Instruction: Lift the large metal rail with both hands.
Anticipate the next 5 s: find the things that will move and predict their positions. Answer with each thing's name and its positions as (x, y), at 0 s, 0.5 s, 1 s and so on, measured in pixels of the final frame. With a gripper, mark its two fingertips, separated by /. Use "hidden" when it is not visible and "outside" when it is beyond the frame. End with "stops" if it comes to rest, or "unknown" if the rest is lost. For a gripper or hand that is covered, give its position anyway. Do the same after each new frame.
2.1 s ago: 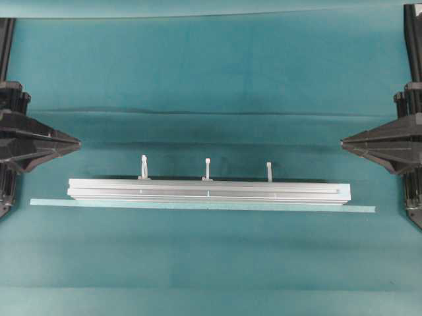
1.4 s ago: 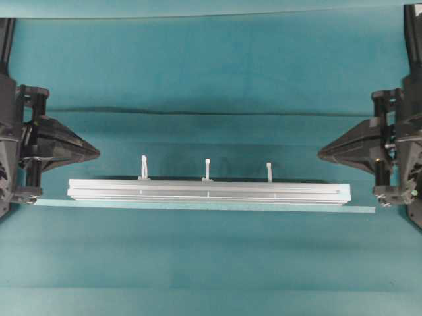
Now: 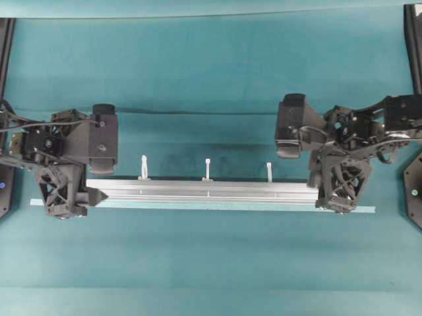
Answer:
long aluminium rail: (209, 192) (209, 192) (209, 192) (209, 192) (209, 192) (209, 192) (206, 184) (203, 177) (203, 164) (204, 145) (202, 129)
left gripper: (108, 196)/(109, 158) (117, 201)/(118, 166) (125, 205)/(127, 172) (129, 206)/(131, 175) (132, 206)/(134, 178) (134, 200)/(135, 184) (126, 194)/(127, 177) (118, 188)/(120, 169) (108, 176)/(108, 154) (95, 161)/(95, 135) (85, 145)/(84, 115)
right gripper: (307, 186)/(305, 161) (294, 202)/(292, 168) (284, 207)/(283, 175) (282, 209)/(282, 178) (282, 209)/(281, 181) (282, 203)/(281, 188) (284, 197)/(284, 180) (287, 191)/(287, 172) (296, 179)/(296, 158) (311, 164)/(311, 138) (318, 151)/(318, 122)

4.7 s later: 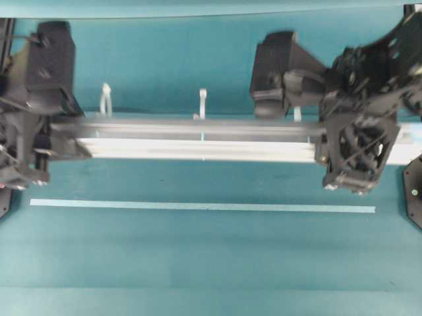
long aluminium rail: (203, 140) (201, 122) (199, 111) (202, 112) (206, 123) (212, 145) (212, 163) (210, 177) (209, 186) (208, 188) (209, 190)
left gripper: (92, 156)/(91, 128) (81, 138)/(79, 107) (75, 126)/(73, 94) (80, 128)/(78, 95) (94, 139)/(93, 109) (114, 158)/(114, 135) (125, 174)/(126, 154) (131, 185)/(132, 168) (134, 193)/(135, 177) (135, 196)/(136, 180) (137, 198)/(138, 182)
right gripper: (315, 159)/(315, 132) (319, 146)/(320, 116) (323, 137)/(324, 106) (326, 137)/(326, 105) (322, 145)/(322, 115) (306, 163)/(306, 139) (296, 178)/(296, 158) (289, 190)/(289, 173) (284, 198)/(284, 182) (281, 200)/(281, 184) (282, 202)/(282, 186)

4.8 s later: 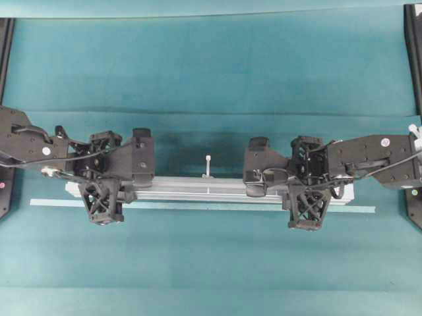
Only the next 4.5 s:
left gripper: (137, 197)/(138, 182) (137, 199)/(138, 183) (137, 200)/(138, 185) (137, 200)/(138, 185) (138, 200)/(138, 185) (138, 200)/(138, 183) (136, 205)/(137, 177) (132, 202)/(132, 168) (119, 191)/(119, 153) (101, 180)/(103, 138)
right gripper: (282, 201)/(282, 186) (281, 203)/(281, 187) (280, 204)/(280, 188) (280, 204)/(280, 188) (281, 204)/(281, 188) (283, 206)/(282, 186) (284, 212)/(283, 180) (283, 207)/(282, 173) (288, 194)/(287, 156) (298, 178)/(298, 135)

